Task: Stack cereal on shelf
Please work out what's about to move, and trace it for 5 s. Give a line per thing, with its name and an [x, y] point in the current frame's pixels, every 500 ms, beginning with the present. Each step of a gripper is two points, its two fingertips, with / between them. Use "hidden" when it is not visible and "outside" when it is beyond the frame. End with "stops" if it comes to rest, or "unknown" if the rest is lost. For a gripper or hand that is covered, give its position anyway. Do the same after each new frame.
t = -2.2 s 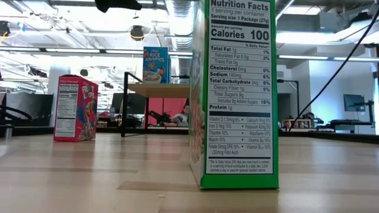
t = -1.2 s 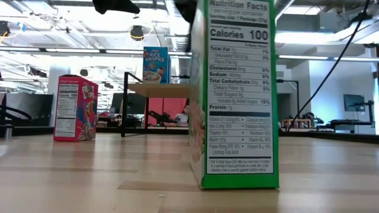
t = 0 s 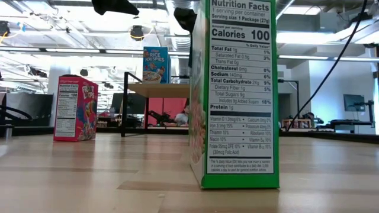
green Apple Jacks cereal box: hidden hidden [201, 110] [200, 110] [196, 110] [197, 110] [199, 110] [199, 105] [196, 75] [199, 42] [203, 46]
robot's right gripper: [214, 78]/[189, 70] [214, 90]/[188, 82] [212, 85]/[187, 77] [213, 87]/[188, 80] [204, 83]/[181, 76] [205, 86]/[182, 79] [205, 99]/[183, 93] [200, 97]/[186, 92] [192, 62]/[181, 59] [189, 32]/[183, 29] [198, 42]/[194, 41]

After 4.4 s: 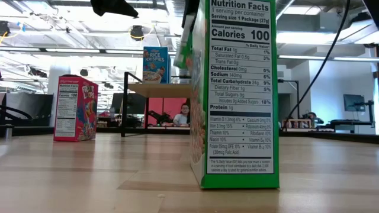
green Apple Jacks cereal box: [197, 43] [203, 44] [207, 54] [207, 60] [201, 63] [195, 63] [191, 64] stops
robot's right gripper: [190, 35]/[183, 32] [197, 40]/[194, 40] [198, 43]/[195, 44] [201, 47]/[198, 47] [200, 46]/[196, 47] [196, 43]/[194, 42] [192, 35]/[188, 35] [168, 24]/[169, 25] [168, 35]/[173, 40] [204, 43]/[207, 49] [228, 37]/[228, 38]

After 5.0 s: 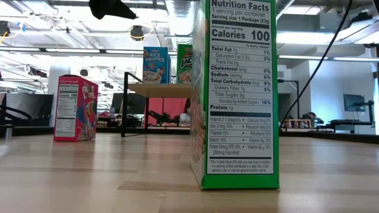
green Apple Jacks cereal box: [191, 64] [191, 64] [191, 64] [191, 64] [191, 64] [191, 64] [192, 64] [196, 65] stops
robot's left gripper: [136, 15]/outside [136, 16]/outside [136, 16]/outside [134, 19]/[135, 4] stops
robot's right gripper: [228, 37]/[228, 38] [231, 32]/[236, 40] [192, 20]/[198, 32] [162, 38]/[173, 42] [155, 51]/[169, 54] [157, 63]/[171, 65] [164, 64]/[178, 65] [172, 64]/[187, 65] [177, 64]/[192, 64] [169, 59]/[184, 61] [167, 60]/[182, 63]

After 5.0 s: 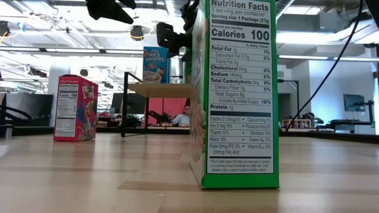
robot's right gripper: [167, 60]/[182, 63] [172, 61]/[187, 64] [169, 44]/[183, 46] [187, 6]/[197, 10] [196, 33]/[202, 36] [199, 45]/[203, 46] [204, 53]/[210, 53] [204, 53]/[210, 53] [203, 51]/[210, 51] [202, 51]/[210, 52] [203, 55]/[210, 56]

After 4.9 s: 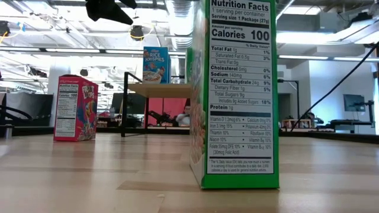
robot's left gripper: [133, 20]/[136, 6] [133, 20]/[136, 6] [134, 20]/[136, 6] [134, 21]/[136, 6] [137, 21]/[141, 8] [141, 17]/[145, 6] [139, 21]/[143, 11] stops
robot's right gripper: [203, 53]/[211, 54] [201, 60]/[208, 61] [198, 57]/[205, 58] [197, 38]/[205, 40] [191, 34]/[195, 33] [173, 19]/[178, 18] [169, 43]/[173, 41] [170, 50]/[173, 47] [172, 56]/[175, 52] [178, 60]/[180, 55] [184, 63]/[186, 58]

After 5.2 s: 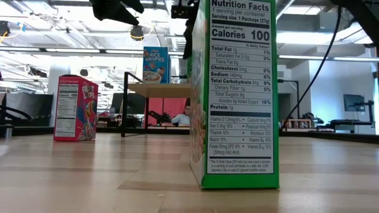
robot's right gripper: [183, 62]/[185, 57] [204, 60]/[203, 57] [213, 40]/[214, 43] [234, 57]/[232, 60] [223, 49]/[225, 54] [197, 60]/[203, 60] [197, 58]/[204, 59] [198, 59]/[205, 59] [188, 53]/[198, 56] [189, 59]/[200, 58] [194, 62]/[206, 60]

